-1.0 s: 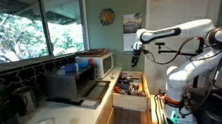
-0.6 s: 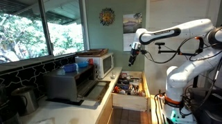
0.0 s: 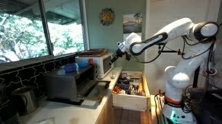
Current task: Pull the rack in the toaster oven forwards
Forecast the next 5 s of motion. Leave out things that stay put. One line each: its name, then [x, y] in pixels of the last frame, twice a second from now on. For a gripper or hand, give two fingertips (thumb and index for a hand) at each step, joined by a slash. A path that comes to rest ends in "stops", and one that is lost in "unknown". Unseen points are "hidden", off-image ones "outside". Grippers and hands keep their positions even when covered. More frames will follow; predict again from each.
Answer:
human hand: [210, 70]/[206, 72] outside [205, 60]/[202, 63] [206, 60]/[203, 63] [207, 60]/[205, 63] [207, 65]/[205, 68] [207, 69]/[206, 72] [207, 69]/[206, 74] [206, 69]/[206, 73] [207, 68]/[207, 72] [209, 65]/[208, 69]
gripper: [112, 63]/[109, 65] [108, 69]/[105, 72] [105, 72]/[102, 76] [104, 72]/[100, 77] [97, 73]/[94, 77] [96, 72]/[92, 77] [91, 74]/[88, 78] [87, 75]/[83, 79] [85, 76]/[81, 80] [84, 77]/[80, 81] [85, 78]/[80, 82]

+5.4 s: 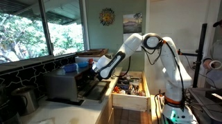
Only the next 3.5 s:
wire oven rack: [81, 83] [83, 83] [84, 83] [86, 84] stops
pink bowl: [80, 77] [82, 77] [84, 77] [86, 77] stops
human hand: [211, 62]/[210, 67] [211, 61]/[210, 66] [211, 60]/[211, 65] [212, 60]/[211, 65] [212, 59]/[211, 64] [211, 56]/[209, 60] [209, 52]/[207, 55] [209, 50]/[206, 53]
gripper: [88, 79]/[84, 82] [93, 79]/[89, 83] [96, 79]/[92, 83] [98, 79]/[95, 83] [99, 79]/[96, 83] [100, 79]/[97, 83] [99, 76]/[95, 80] [100, 74]/[96, 76]

